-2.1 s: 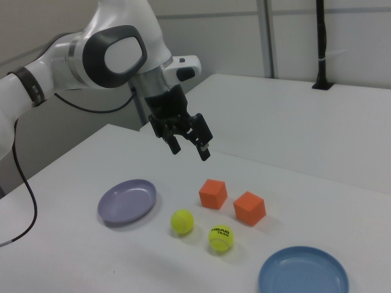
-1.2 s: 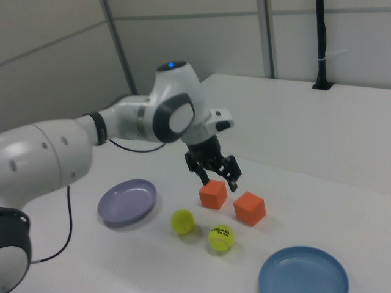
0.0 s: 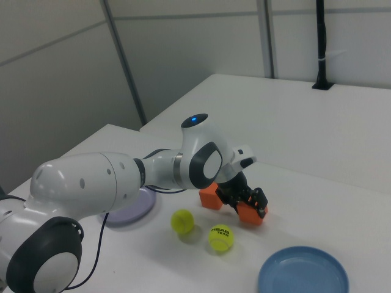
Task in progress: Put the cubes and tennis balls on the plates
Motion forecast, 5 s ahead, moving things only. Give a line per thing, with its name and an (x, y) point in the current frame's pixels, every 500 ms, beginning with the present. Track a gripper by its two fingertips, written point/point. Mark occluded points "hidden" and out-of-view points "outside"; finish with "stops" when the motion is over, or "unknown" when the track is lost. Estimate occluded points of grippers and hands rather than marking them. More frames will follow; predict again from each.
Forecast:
orange cube: (252, 209) (272, 230) (292, 251) (304, 263) (305, 264) (306, 264) (306, 264) (306, 264) (306, 264) (306, 264) (310, 263)
orange cube: (213, 194) (213, 194) (213, 194) (213, 194) (213, 194) (212, 194) (210, 194) (208, 193) (225, 218) (243, 242) (269, 261)
gripper: (270, 220)/(248, 217) (276, 211)/(258, 208) (307, 264)/(288, 258) (320, 276)/(298, 269) (324, 245)/(291, 237) (251, 199)/(225, 196) (229, 188)/(205, 188) (226, 198)/(206, 199) (236, 185)/(221, 185) (251, 243)/(231, 242) (298, 276)/(277, 274)

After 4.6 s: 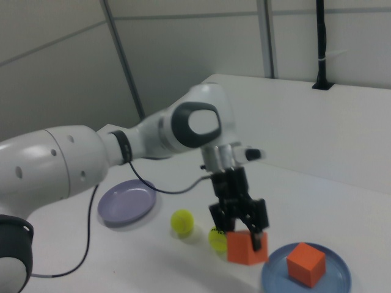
orange cube: (247, 247) (275, 264) (293, 275) (295, 278) (298, 281) stops
tennis ball with black logo: (221, 238) (221, 238) (221, 238) (221, 238) (221, 238) (221, 235) (220, 228) (202, 220) (175, 211) (147, 203) (137, 199)
gripper: (259, 252)/(239, 251) (303, 281)/(282, 279) (316, 281)/(286, 278) (274, 228)/(245, 226) (233, 223)/(207, 224) (236, 244)/(210, 245) (238, 242)/(219, 243) (209, 199)/(191, 202) (151, 191)/(136, 194) (151, 188)/(130, 193) (189, 193)/(169, 197)

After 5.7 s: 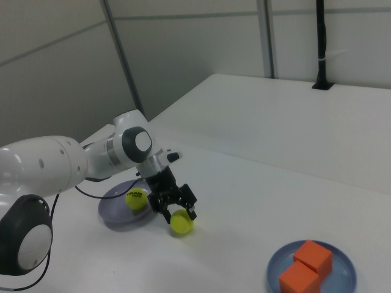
plain yellow tennis ball: (182, 222) (164, 204) (145, 186) (132, 179) (125, 186) (119, 193) (114, 197) (109, 197) stops
gripper: (200, 220)/(179, 223) (197, 229)/(182, 232) (174, 187)/(159, 190) (146, 183)/(131, 186) (129, 189)/(115, 192) (129, 188)/(111, 190) (139, 157)/(118, 158) (160, 149)/(138, 147) (176, 161)/(153, 153) (196, 172)/(173, 160) (195, 169)/(173, 158)

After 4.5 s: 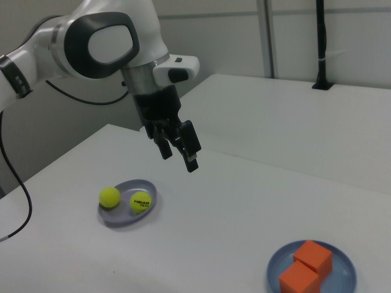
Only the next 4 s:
gripper: (196, 172)/(173, 160) (195, 169)/(173, 158) (195, 168)/(172, 156) (193, 168)/(170, 156) (192, 169)/(170, 157) (198, 172)/(174, 160) (199, 173)/(175, 160) (200, 173)/(175, 161) (203, 175)/(178, 163)

